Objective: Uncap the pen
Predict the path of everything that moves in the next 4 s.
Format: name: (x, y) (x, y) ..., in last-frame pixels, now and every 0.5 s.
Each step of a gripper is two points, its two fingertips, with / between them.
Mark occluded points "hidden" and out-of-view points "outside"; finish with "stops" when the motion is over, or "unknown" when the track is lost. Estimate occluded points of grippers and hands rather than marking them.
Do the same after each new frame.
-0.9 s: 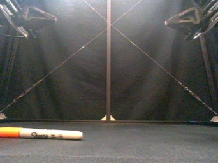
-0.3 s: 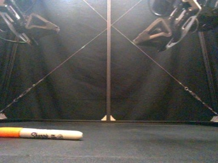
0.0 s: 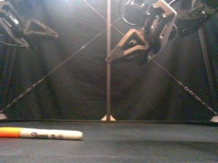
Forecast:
Sharpie marker with orange cap: (35, 133) (35, 133) (35, 133) (33, 134) (40, 128) (68, 84) (78, 55) (77, 48) (77, 48)
robot's left gripper: (51, 32)/(51, 32) (50, 34)/(50, 34) (50, 34)/(50, 34) (49, 36)/(49, 36) (50, 37)/(49, 36) (54, 44)/(47, 32) (60, 45)/(55, 32) (60, 47)/(56, 34) (60, 46)/(57, 37)
robot's right gripper: (115, 51)/(115, 52) (91, 64)/(92, 81) (77, 95)/(81, 106) (76, 112)/(78, 116) (84, 107)/(84, 110) (99, 66)/(99, 70) (99, 50)/(99, 54) (97, 44)/(97, 49) (97, 45)/(98, 49)

